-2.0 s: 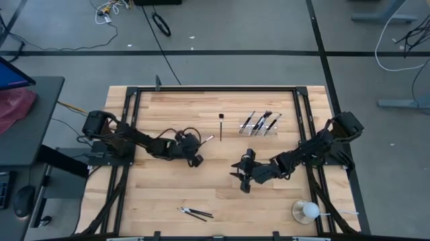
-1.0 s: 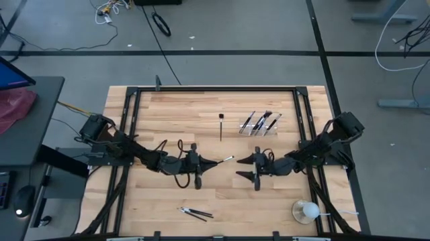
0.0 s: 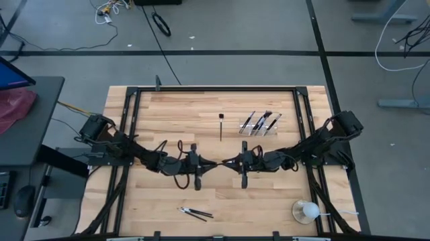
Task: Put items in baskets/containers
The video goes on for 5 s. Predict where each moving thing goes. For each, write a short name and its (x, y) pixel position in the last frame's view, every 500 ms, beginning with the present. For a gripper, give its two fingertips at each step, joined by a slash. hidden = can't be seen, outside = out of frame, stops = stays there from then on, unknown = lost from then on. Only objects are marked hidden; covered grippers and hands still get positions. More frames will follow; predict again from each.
slim makeup brush with pale tip: (220, 164) (258, 141) (259, 125) (255, 122) (253, 123) stops
makeup brush with wide dark bristles: (221, 127) (221, 127) (221, 127) (221, 127) (221, 127) (221, 127) (221, 127) (221, 127) (220, 125) (219, 127) (215, 146)
robot's left gripper: (217, 162)/(217, 164) (215, 157)/(217, 166) (216, 156)/(218, 164) (216, 156)/(218, 164) (216, 156)/(218, 164) (216, 155)/(218, 164) (215, 141)/(219, 147) (214, 129)/(222, 135) (215, 124)/(221, 128) (215, 134)/(215, 134) (210, 152)/(210, 152)
robot's right gripper: (222, 164)/(222, 163) (254, 144)/(254, 144) (264, 121)/(264, 120) (249, 119)/(250, 119) (247, 119)/(249, 116) (249, 111)/(254, 104) (245, 154)/(245, 147) (249, 173)/(249, 167) stops

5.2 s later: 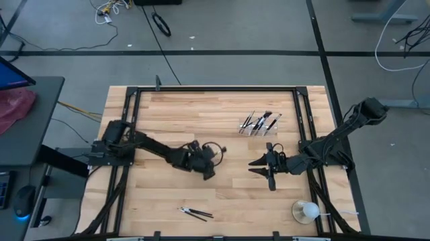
makeup brush with wide dark bristles: (213, 157) (212, 163) (211, 163) (212, 163) (213, 162) (215, 162) (215, 161) (217, 161) (225, 168) (228, 171) (233, 169)
robot's left gripper: (206, 162)/(206, 163) (204, 166)/(205, 168) (208, 164)/(210, 168) (206, 161)/(207, 164) (210, 160)/(211, 161) (214, 157)/(215, 162) (214, 161)/(215, 162) (220, 158)/(220, 158) (230, 167)/(230, 168) (232, 171)/(232, 171) (232, 166)/(232, 170)
robot's right gripper: (249, 170)/(249, 165) (249, 170)/(249, 165) (249, 170)/(249, 165) (248, 167)/(249, 162) (248, 167)/(248, 162) (248, 167)/(248, 162) (248, 167)/(248, 162) (246, 173)/(246, 169) (233, 175)/(235, 166) (233, 175)/(234, 169) (235, 170)/(235, 169)

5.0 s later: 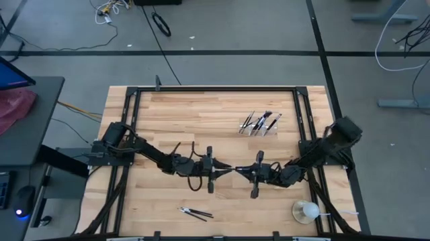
makeup brush with wide dark bristles: (233, 169) (262, 143) (277, 125) (275, 124) stops
thin black makeup brush: (197, 211) (197, 211) (197, 211) (197, 211) (197, 211) (197, 211) (197, 211) (197, 209) (196, 205) (197, 202) (204, 191)
thin black makeup brush: (192, 215) (192, 215) (192, 215) (192, 215) (192, 215) (192, 215) (192, 215) (192, 215) (193, 222) (197, 233) (200, 239)
robot's left gripper: (232, 166)/(232, 170) (228, 164)/(229, 172) (228, 163)/(229, 172) (228, 163)/(229, 171) (227, 163)/(229, 171) (227, 163)/(229, 172) (213, 187)/(212, 195) (192, 204)/(192, 212) (192, 199)/(193, 207) (192, 198)/(192, 202) (201, 190)/(201, 190)
robot's right gripper: (235, 170)/(235, 169) (264, 141)/(264, 140) (279, 122)/(279, 122) (273, 122)/(273, 122) (272, 121)/(277, 118) (269, 112)/(275, 107) (250, 169)/(249, 161) (242, 176)/(242, 168) (239, 169)/(239, 162) (239, 169)/(239, 162) (236, 179)/(235, 171)

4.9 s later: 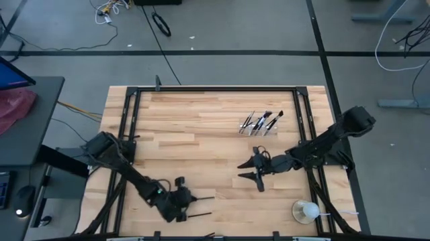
thin black makeup brush: (199, 199) (211, 182) (217, 177) (225, 176) (231, 181) (224, 180) (220, 174) (221, 167) (236, 153) (255, 136) (265, 118)
robot's left gripper: (195, 194)/(196, 195) (214, 179)/(214, 179) (220, 175)/(220, 176) (217, 166)/(217, 175) (225, 174)/(224, 187) (224, 180)/(223, 182) (225, 171)/(225, 172) (228, 166)/(228, 167) (228, 165)/(228, 167) (219, 160)/(221, 168) (218, 159)/(221, 166)
robot's right gripper: (238, 175)/(238, 168) (228, 183)/(227, 174) (225, 175)/(225, 173) (231, 174)/(231, 174) (228, 183)/(228, 183) (226, 184)/(226, 183) (232, 176)/(232, 171) (227, 173)/(228, 166) (224, 169)/(224, 168) (245, 138)/(245, 137) (264, 112)/(264, 112)

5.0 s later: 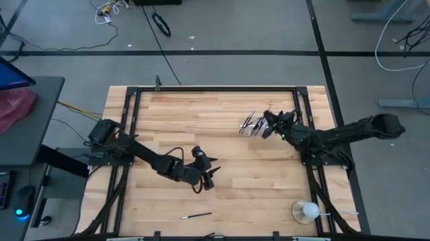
thin black makeup brush: (265, 117) (261, 119) (257, 122) stops
robot's left gripper: (218, 159)/(221, 166) (218, 159)/(221, 166) (218, 159)/(221, 166) (218, 159)/(221, 166) (218, 164)/(220, 171) (209, 188)/(209, 198) (190, 225)/(188, 236) outside outside (193, 239)/outside (189, 232)/outside
robot's right gripper: (264, 112)/(264, 112) (260, 115)/(260, 115) (257, 118)/(257, 118) (256, 119)/(258, 118) (254, 122)/(259, 117) (251, 133)/(254, 128) (250, 146)/(251, 143) (246, 151)/(246, 148) stops

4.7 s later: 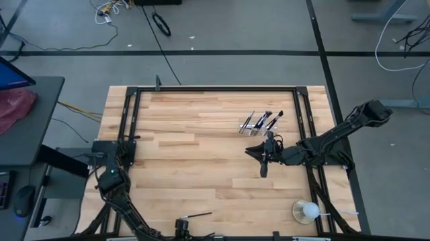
thin black makeup brush: (196, 216) (196, 216) (196, 213) (196, 204) (196, 196) (196, 192) (197, 189) (198, 185) (213, 175) (227, 169) (230, 179)
thin black makeup brush: (200, 239) (199, 234) (203, 218) (202, 206) (202, 199) stops
robot's left gripper: (192, 238)/outside (189, 232)/(190, 239) (188, 221)/(188, 223) (190, 212)/(193, 217) (182, 195)/(187, 202) (182, 171)/(187, 176) (175, 164)/(180, 169) (178, 164)/(182, 170) (178, 166)/(183, 171) (198, 171)/(201, 178) (218, 173)/(220, 185)
robot's right gripper: (245, 152)/(246, 149) (245, 152)/(246, 149) (245, 152)/(246, 150) (244, 156)/(244, 154) (233, 182)/(233, 180) (213, 193)/(212, 188) (194, 193)/(194, 185) (197, 183)/(197, 180) (208, 167)/(208, 167) (221, 167)/(221, 166) (226, 180)/(226, 180)

